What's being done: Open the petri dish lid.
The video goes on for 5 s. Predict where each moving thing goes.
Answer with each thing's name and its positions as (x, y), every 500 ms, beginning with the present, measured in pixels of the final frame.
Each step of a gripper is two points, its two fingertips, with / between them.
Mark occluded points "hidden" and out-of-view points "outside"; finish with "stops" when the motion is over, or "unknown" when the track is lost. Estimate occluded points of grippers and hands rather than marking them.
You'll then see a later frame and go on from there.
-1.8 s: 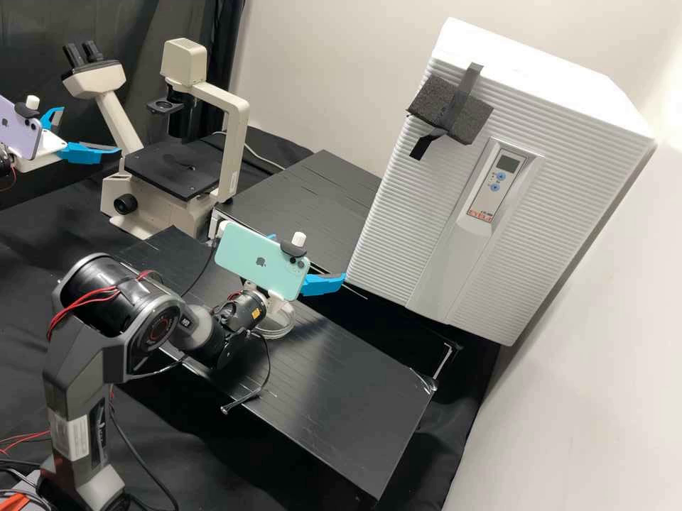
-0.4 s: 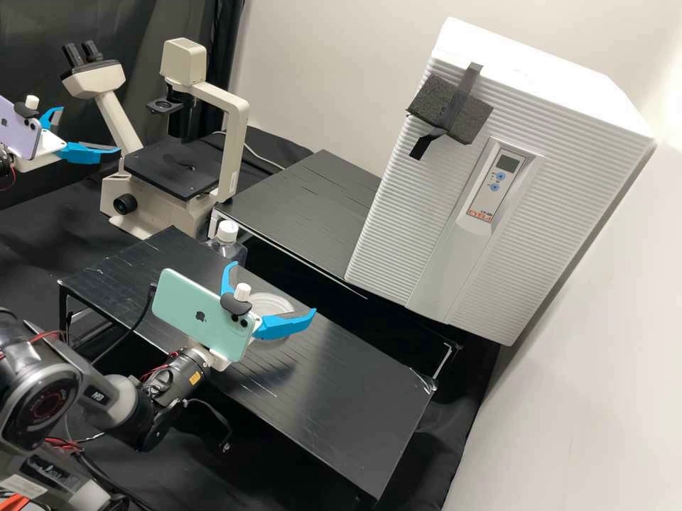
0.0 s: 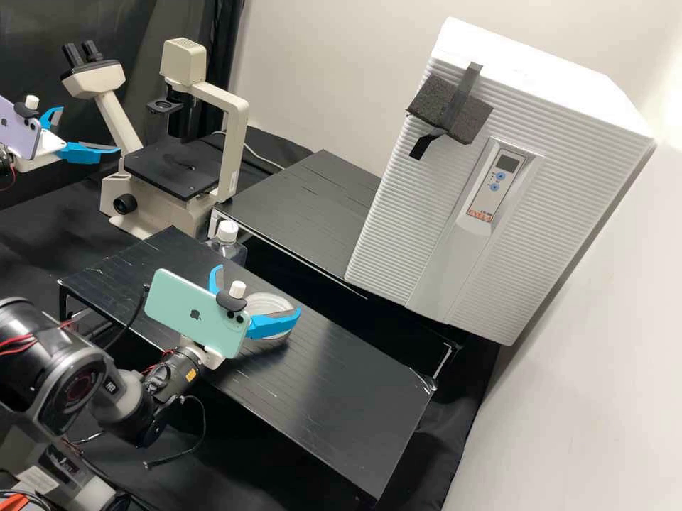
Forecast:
clear petri dish lid: (271, 314) (271, 314) (271, 314) (271, 314) (271, 314) (271, 314) (271, 314) (271, 313) (272, 303) (262, 302) (261, 306)
clear petri dish base: (270, 317) (270, 317) (270, 317) (270, 317) (270, 317) (270, 317) (270, 317) (270, 316) (271, 307) (262, 305) (261, 310)
robot's right gripper: (296, 316)/(221, 274) (303, 326)/(231, 283) (308, 323)/(235, 278) (308, 331)/(238, 286) (301, 325)/(249, 291) (300, 326)/(249, 292) (300, 326)/(249, 292) (301, 327)/(249, 293) (304, 320)/(251, 283) (295, 313)/(239, 281) (293, 320)/(239, 289)

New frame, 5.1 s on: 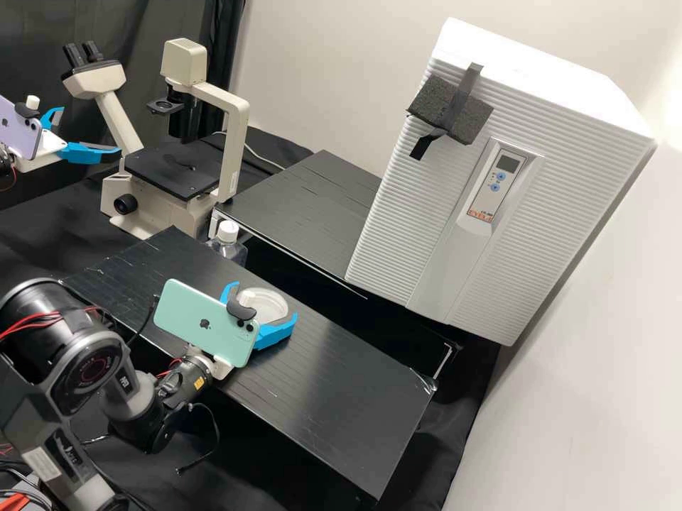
clear petri dish lid: (261, 307) (261, 308) (261, 308) (261, 308) (265, 309) (267, 310) (270, 308) (280, 310) (300, 326) (316, 342) (325, 352)
robot's right gripper: (294, 320)/(240, 290) (302, 329)/(229, 288) (307, 330)/(234, 288) (300, 322)/(246, 291) (300, 322)/(246, 291) (300, 322)/(246, 291) (299, 320)/(245, 288) (312, 328)/(262, 288) (319, 339)/(271, 296) (340, 371)/(299, 319) (344, 386)/(305, 333)

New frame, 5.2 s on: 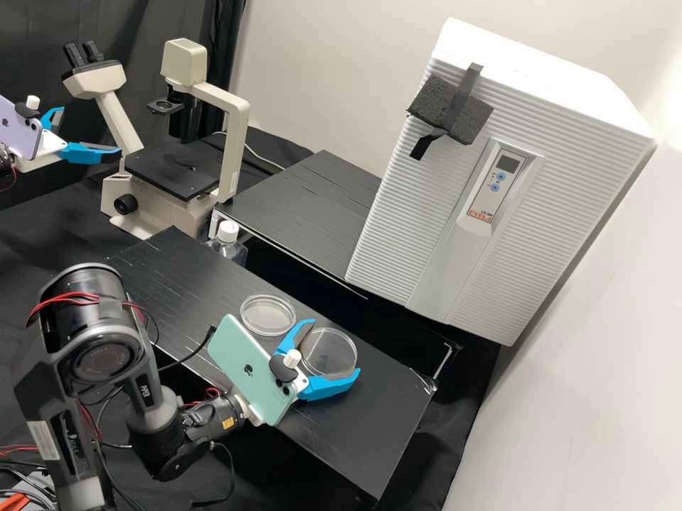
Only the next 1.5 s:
robot's right gripper: (347, 389)/(308, 337) (363, 408)/(327, 350) (359, 399)/(321, 343) (352, 387)/(312, 334)

